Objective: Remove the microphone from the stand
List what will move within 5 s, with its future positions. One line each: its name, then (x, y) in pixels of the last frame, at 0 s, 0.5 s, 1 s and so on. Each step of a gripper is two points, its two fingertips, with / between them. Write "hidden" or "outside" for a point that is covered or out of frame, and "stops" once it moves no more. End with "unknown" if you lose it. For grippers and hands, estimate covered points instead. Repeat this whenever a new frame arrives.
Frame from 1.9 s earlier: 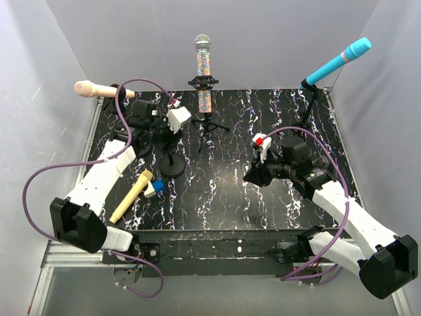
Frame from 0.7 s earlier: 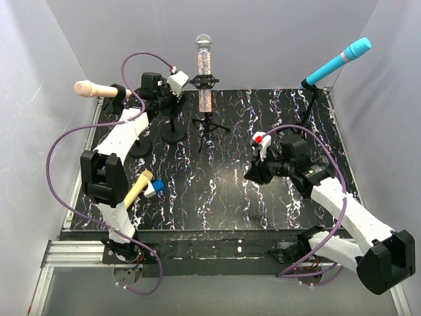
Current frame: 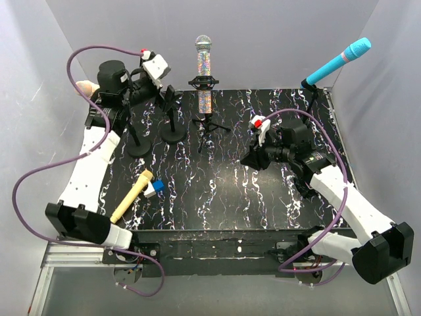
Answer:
glittery microphone with silver head: (204, 74) (204, 74) (206, 73) (200, 74) (204, 87) (208, 100) (209, 103) (209, 105) (209, 108) (212, 112) (215, 115)
black tripod stand with ring mount: (207, 112) (207, 112) (209, 111) (209, 111) (214, 126) (220, 141) (222, 145) (223, 146) (223, 149) (224, 152) (225, 154)
robot's left gripper: (168, 74)/(183, 93) (191, 81)/(196, 95) (199, 81)/(203, 91) (199, 89)/(200, 91) (203, 109)/(204, 112) (206, 116)/(207, 119) (206, 117)/(206, 121) (205, 121)/(205, 125) (205, 126)/(206, 129) (207, 126)/(207, 129) (211, 130)/(211, 133)
robot's right gripper: (241, 161)/(243, 157) (241, 163)/(243, 159) (242, 168)/(245, 164) (241, 166)/(243, 163) (234, 160)/(238, 156) (225, 160)/(230, 159) (224, 149)/(230, 150) (225, 148)/(229, 150) (223, 152)/(227, 154) (223, 154)/(227, 156) (224, 155)/(227, 158)

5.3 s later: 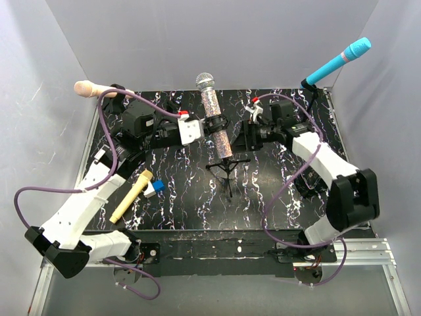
glittery microphone with silver head: (214, 115) (225, 134) (233, 137) (238, 142) (239, 143) (239, 143) (239, 143) (239, 142) (239, 140) (243, 122) (253, 81)
black tripod stand with ring mount: (225, 154) (227, 165) (237, 169) (239, 171) (239, 172) (239, 172) (239, 172) (240, 172) (243, 172) (246, 169) (242, 168)
robot's left gripper: (210, 130)/(211, 134) (212, 137)/(213, 150) (208, 128)/(211, 155) (205, 116)/(213, 144) (231, 114)/(237, 128) (227, 121)/(229, 136) (229, 120)/(231, 139) (215, 120)/(213, 144) (229, 143)/(227, 154) (233, 142)/(232, 145) (235, 149)/(233, 154)
robot's right gripper: (227, 151)/(235, 151) (238, 154)/(245, 147) (249, 150)/(257, 138) (251, 146)/(259, 132) (251, 137)/(258, 128) (245, 127)/(248, 124) (244, 126)/(245, 122) (243, 123)/(243, 122) (242, 120)/(243, 120) (248, 99)/(249, 100) (257, 48)/(259, 47)

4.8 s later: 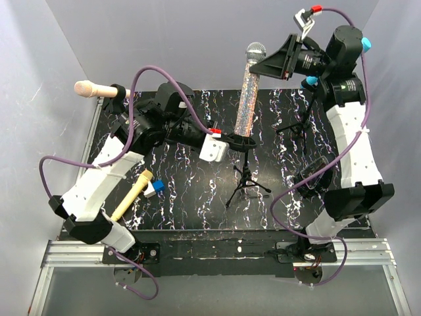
glittery microphone with silver head: (249, 89) (260, 66) (255, 78) (249, 83) (246, 81) (195, 87) (157, 179) (163, 204) (167, 206) stops
black tripod stand with ring mount: (245, 169) (236, 168) (231, 170) stops
robot's left gripper: (233, 144)/(232, 147) (236, 128)/(231, 157) (229, 89)/(240, 123) (247, 81)/(258, 98) (245, 77)/(252, 89) (190, 80)/(198, 91) (163, 167)/(168, 176) (166, 198)/(170, 206) (168, 193)/(175, 205) (169, 150)/(182, 173) (195, 113)/(200, 143)
robot's right gripper: (251, 67)/(253, 68) (264, 49)/(267, 45) (258, 64)/(261, 58) (247, 72)/(248, 65) (245, 77)/(248, 63) (254, 115)/(259, 103) (256, 127)/(264, 116) (257, 129)/(265, 121) (259, 165)/(268, 159) (251, 171)/(257, 158) (244, 175)/(248, 161)

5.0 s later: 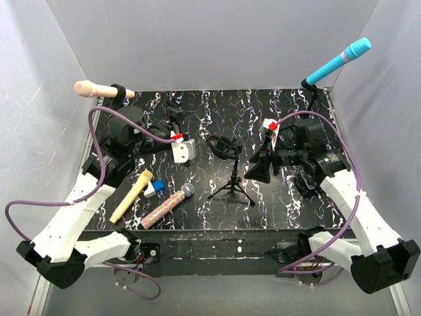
black tripod stand with ring mount: (231, 170) (231, 170) (237, 163) (239, 158) (238, 157) (238, 157) (235, 157) stops
robot's left gripper: (197, 113)/(201, 143) (226, 137)/(219, 160) (230, 127)/(229, 142) (221, 114)/(225, 128) (220, 113)/(224, 127) stops
robot's right gripper: (244, 175)/(249, 161) (244, 177)/(249, 164) (242, 177)/(247, 169) (240, 158)/(246, 158) (239, 156)/(244, 157) (239, 157)/(239, 157) (237, 160)/(237, 158) (242, 172)/(244, 152) (239, 172)/(248, 166) (234, 157)/(239, 159) (234, 158)/(236, 159)

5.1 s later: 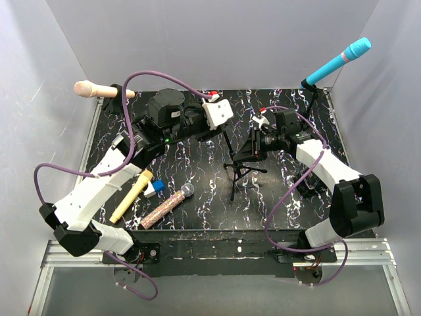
black tripod stand with ring mount: (233, 157) (232, 157) (232, 157) (230, 158) (230, 158) (231, 158) (232, 158) (232, 158) (234, 163) (234, 167) (232, 180)
robot's left gripper: (220, 111)/(225, 124) (220, 111)/(225, 124) (220, 110)/(225, 123) (220, 110)/(225, 123) (220, 110)/(225, 123) (221, 115)/(227, 128) (230, 123)/(234, 136) (232, 123)/(236, 136) (240, 135)/(240, 149) (238, 146)/(235, 160) (232, 169)/(229, 180)
robot's right gripper: (234, 158)/(236, 159) (232, 152)/(235, 154) (232, 155)/(237, 157) (230, 158)/(233, 159) (230, 160)/(232, 161) (238, 154)/(241, 152) (235, 155)/(235, 151) (241, 160)/(241, 148) (251, 172)/(257, 153) (248, 161)/(258, 144) (249, 167)/(258, 150)

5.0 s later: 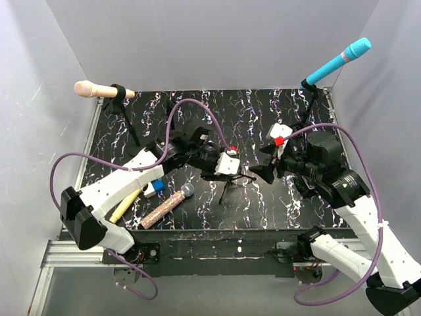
black tripod stand with ring mount: (232, 180) (233, 177) (233, 176) (232, 175) (228, 174) (222, 149) (219, 112) stops
robot's left gripper: (232, 169)/(229, 180) (232, 156)/(227, 181) (220, 142)/(221, 170) (212, 128)/(217, 155) (211, 113)/(217, 139) (200, 98)/(211, 123) (186, 91)/(200, 114) (190, 96)/(204, 122) (206, 108)/(219, 133) (218, 110)/(228, 135) (221, 103)/(230, 128)
robot's right gripper: (249, 167)/(258, 150) (245, 174)/(251, 156) (242, 173)/(246, 157) (238, 165)/(236, 151) (231, 159)/(230, 156) (225, 135)/(226, 132) (218, 101)/(220, 98) (227, 109)/(237, 96) (260, 103)/(279, 91) (305, 88)/(326, 86) (313, 93)/(332, 89)

